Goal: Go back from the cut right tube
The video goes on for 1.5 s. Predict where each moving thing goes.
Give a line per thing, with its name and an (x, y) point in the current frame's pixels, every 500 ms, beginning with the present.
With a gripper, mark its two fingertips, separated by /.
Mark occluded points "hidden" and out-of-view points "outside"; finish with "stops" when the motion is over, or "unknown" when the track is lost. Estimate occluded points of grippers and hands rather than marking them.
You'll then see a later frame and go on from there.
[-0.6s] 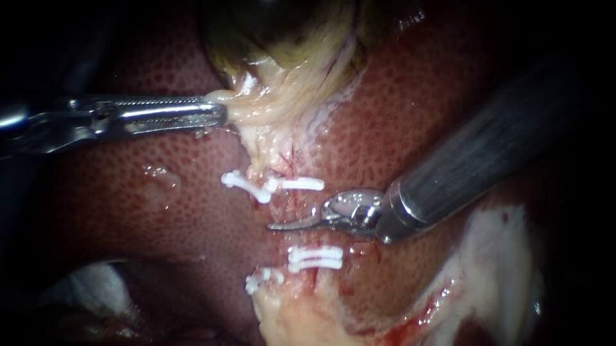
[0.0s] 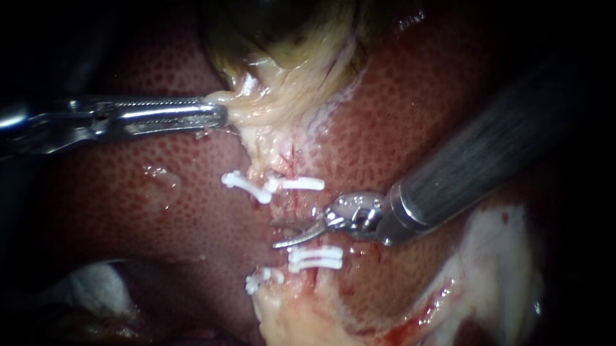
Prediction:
right gripper: (272, 225)/(272, 246) (292, 220)/(298, 255) (351, 204)/(356, 245) (372, 181)/(375, 228)

